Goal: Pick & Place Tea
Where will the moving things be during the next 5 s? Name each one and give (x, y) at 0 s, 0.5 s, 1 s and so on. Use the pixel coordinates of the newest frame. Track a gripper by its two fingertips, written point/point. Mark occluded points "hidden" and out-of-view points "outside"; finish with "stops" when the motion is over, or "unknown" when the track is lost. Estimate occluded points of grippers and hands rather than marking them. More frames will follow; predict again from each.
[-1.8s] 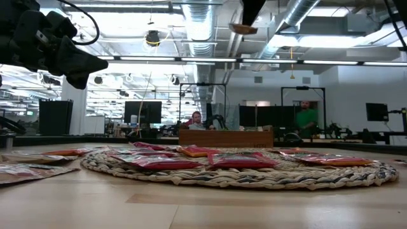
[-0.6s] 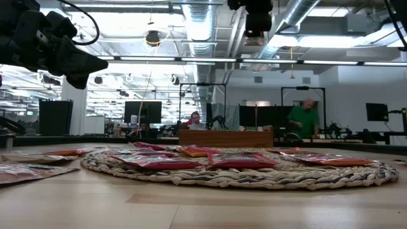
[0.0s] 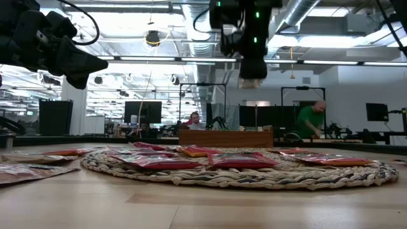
tan tea packet: (250, 82) (254, 115) (250, 120) (252, 124) (254, 126) (255, 127) stops
robot's right gripper: (251, 78)/(251, 77) (254, 107)/(254, 107) (250, 112)/(250, 112) (252, 117)/(252, 117) (253, 117)/(253, 117) (253, 119)/(253, 119) (256, 121)/(256, 121) (256, 121)/(256, 121) (256, 124)/(255, 122) (257, 124)/(257, 121) (256, 118)/(256, 115)

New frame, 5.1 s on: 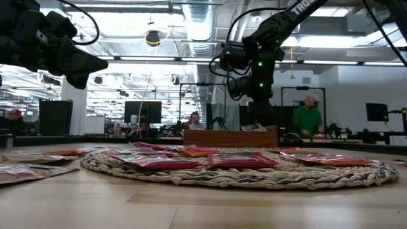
robot's left gripper: (106, 67)/(106, 67) (106, 67)/(106, 67) (106, 67)/(106, 67) (106, 67)/(106, 67) (106, 67)/(106, 67) (106, 67)/(106, 67) (108, 57)/(107, 56) (115, 27)/(115, 27) (134, 37)/(134, 36) (90, 44)/(90, 43) (14, 48)/(13, 46)
robot's right gripper: (257, 118)/(257, 114) (258, 121)/(258, 118) (260, 125)/(260, 122) (266, 127)/(266, 124) (263, 97)/(263, 95) (295, 56)/(295, 56) (316, 57)/(317, 57) (323, 51)/(324, 52) (325, 34)/(325, 37) (329, 37)/(329, 40) (330, 36)/(330, 39)

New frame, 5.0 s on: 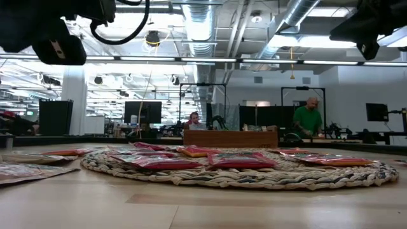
robot's left gripper: (14, 48)/(13, 46) (63, 57)/(63, 56) (59, 76)/(58, 69) (63, 100)/(60, 91) (48, 125)/(41, 121) (45, 136)/(38, 135) (50, 136)/(44, 135) (43, 142)/(36, 142) stops
robot's right gripper: (330, 36)/(330, 39) (332, 33)/(331, 37) (333, 33)/(332, 37) (333, 33)/(332, 37) (333, 34)/(332, 38) (333, 34)/(332, 38) (333, 34)/(332, 38) (336, 40)/(335, 44) (331, 27)/(330, 31) (323, 29)/(322, 34) (329, 26)/(327, 30)

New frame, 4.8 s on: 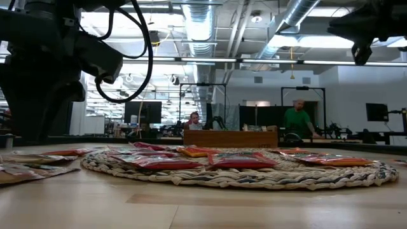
tan tea packet with dark label: (36, 158) (35, 158) (35, 158) (34, 158) (36, 153) (50, 130) (91, 91) (156, 43) (183, 34) (210, 46) (237, 73)
robot's left gripper: (38, 142)/(30, 140) (30, 152)/(24, 152) (39, 159)/(34, 159) (33, 164)/(28, 164) (32, 165)/(32, 165) (39, 133)/(39, 133) (95, 68)/(95, 68) (154, 29)/(154, 29) (176, 22)/(176, 22) (208, 31)/(208, 31) (231, 68)/(231, 68)

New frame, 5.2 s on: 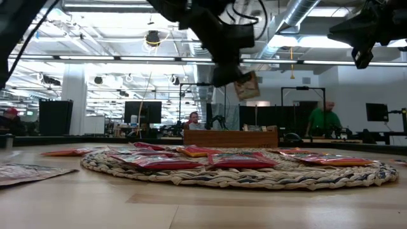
tan tea packet with dark label: (247, 86) (262, 92) (260, 90) (262, 90) (263, 86) (264, 85) (260, 88) stops
robot's left gripper: (244, 75)/(244, 75) (259, 80)/(259, 80) (257, 80)/(257, 80) (258, 79)/(258, 79) (259, 73)/(259, 73) (260, 72)/(260, 72) (256, 75)/(256, 75) stops
robot's right gripper: (329, 33)/(328, 37) (329, 34)/(328, 38) (326, 42)/(326, 46) (308, 59)/(309, 64) (290, 70)/(295, 80) (273, 71)/(277, 80) (262, 78)/(267, 86) (263, 80)/(265, 82) stops

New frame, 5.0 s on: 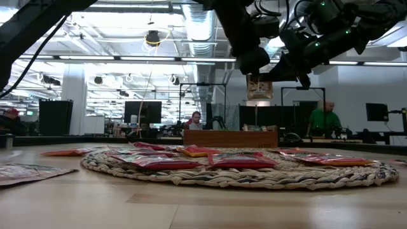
tan tea packet with dark label: (259, 87) (258, 94) (257, 102) (258, 106) (258, 109) (256, 116) (257, 117) (257, 117) (256, 116) (256, 124) (256, 125)
robot's left gripper: (257, 73)/(257, 73) (250, 71)/(250, 71) (225, 82)/(225, 82) (205, 72)/(205, 72) (187, 67)/(187, 67) (162, 77)/(162, 77) (168, 83)/(168, 83) (167, 70)/(167, 70) stops
robot's right gripper: (264, 81)/(264, 81) (265, 82)/(265, 82) (263, 91)/(263, 91) (260, 98)/(260, 98) (262, 104)/(262, 104) (259, 111)/(259, 111) (260, 112)/(260, 112) (259, 111)/(259, 111) (259, 111)/(259, 111) (260, 112)/(260, 113) (260, 113)/(262, 114)

